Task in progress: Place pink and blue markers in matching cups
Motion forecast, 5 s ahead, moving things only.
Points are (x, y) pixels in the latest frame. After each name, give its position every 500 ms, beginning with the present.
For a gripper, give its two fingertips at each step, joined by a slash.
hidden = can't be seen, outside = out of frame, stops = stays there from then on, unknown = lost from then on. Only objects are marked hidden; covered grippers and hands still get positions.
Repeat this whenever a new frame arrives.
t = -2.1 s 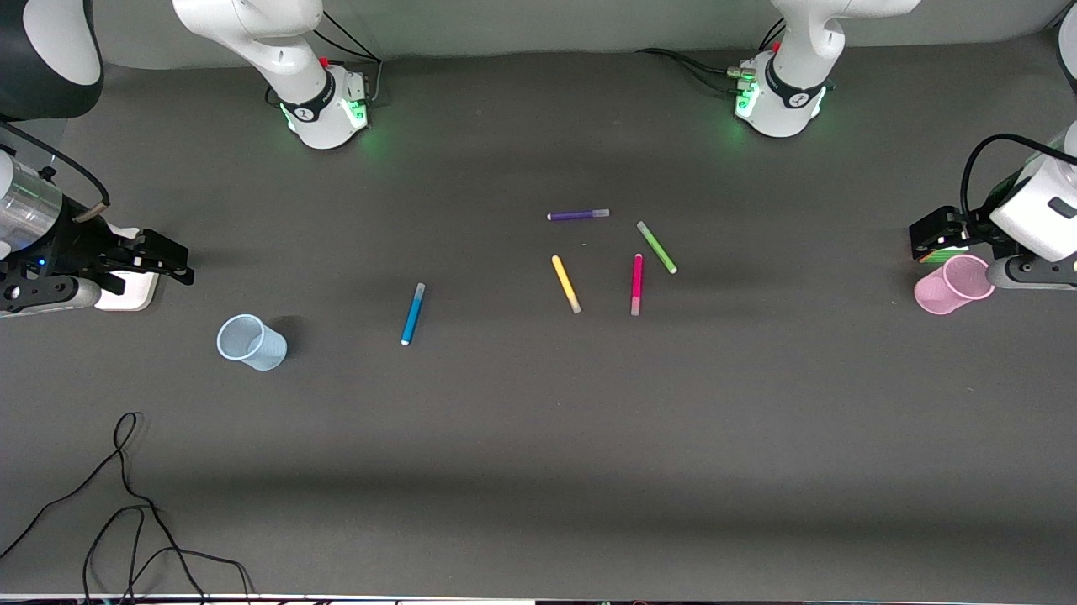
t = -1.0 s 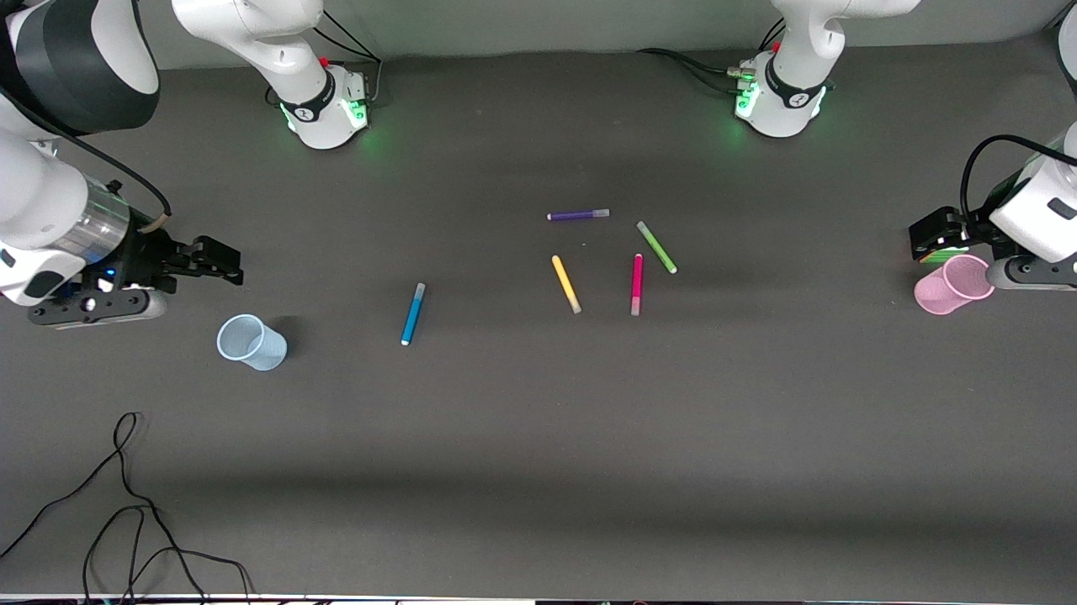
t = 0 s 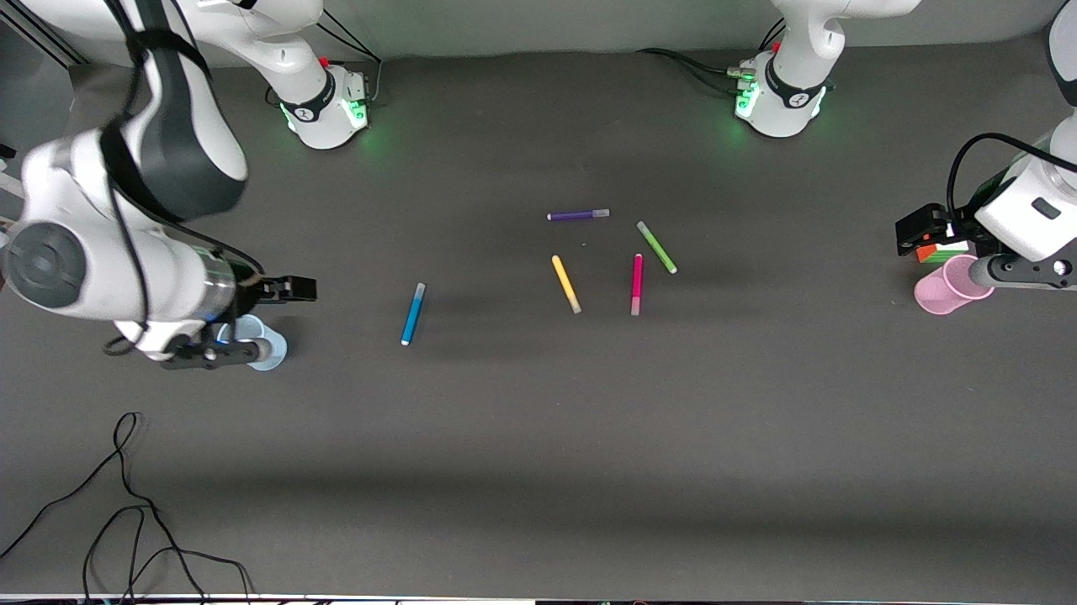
blue marker: (412, 314) (412, 314) (412, 314) (412, 314) (413, 314) (390, 317) (349, 322) (307, 327) (244, 341) (215, 344) (228, 339)
robot's left gripper: (903, 249)/(975, 251) (882, 255)/(952, 259) (801, 248)/(865, 254) (709, 259)/(767, 261) (652, 281)/(702, 278) (621, 300)/(665, 297) (621, 294)/(662, 293) (615, 293)/(646, 294) (632, 294)/(636, 294) (621, 293)/(648, 294) (618, 287)/(658, 289)
robot's right gripper: (255, 299)/(310, 294) (323, 313)/(372, 307) (367, 312)/(410, 311) (385, 320)/(424, 322) (404, 321)/(419, 323) (408, 324)/(416, 325) (373, 329)/(382, 330) (297, 334)/(307, 335) (235, 350)/(245, 349) (205, 357)/(216, 354) (222, 354)/(232, 351)

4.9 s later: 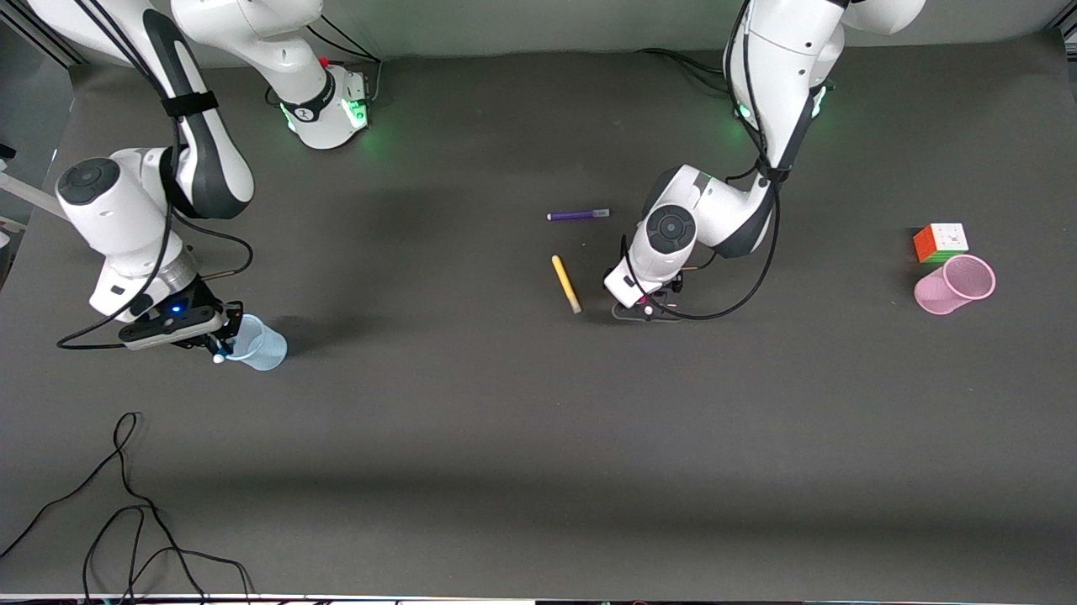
blue marker: (226, 339) (237, 338) (246, 341) stops
pink marker: (640, 287) (643, 289) (643, 289) (662, 289) (752, 280) (872, 276) (953, 265) (988, 260) (989, 274) (981, 280) (966, 282)
robot's left gripper: (616, 288)/(657, 290) (624, 284)/(653, 286) (636, 285)/(644, 285) (638, 290)/(646, 291) (745, 263)/(755, 263) (870, 262)/(881, 266) (955, 253)/(965, 259) (988, 250)/(995, 259) (979, 273)/(985, 281) (971, 279)/(977, 287) (956, 275)/(961, 282)
robot's right gripper: (218, 354)/(229, 352) (230, 351)/(240, 348) (225, 352)/(247, 346) (206, 352)/(258, 338) (194, 346)/(246, 331) (171, 309)/(228, 295) (150, 257)/(209, 244) (134, 233)/(194, 220) (141, 235)/(200, 222) (145, 239)/(204, 227) (149, 241)/(208, 229)

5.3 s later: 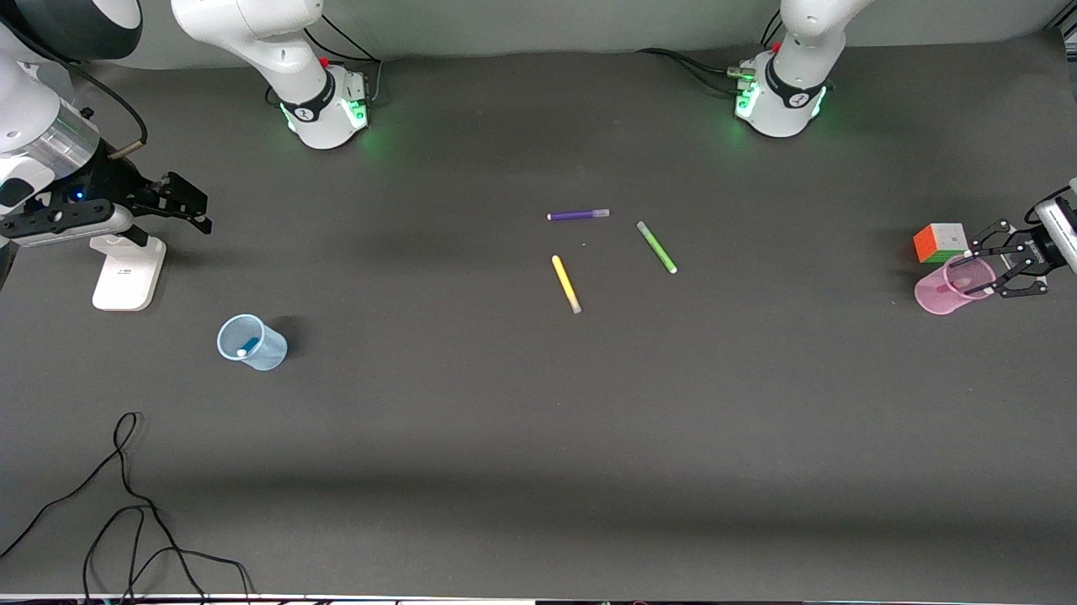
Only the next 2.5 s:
robot's left gripper: (953, 268)/(966, 291) (980, 268)/(1009, 312) (989, 266)/(1034, 310) (928, 240)/(993, 270) (920, 240)/(984, 267) (892, 235)/(956, 255)

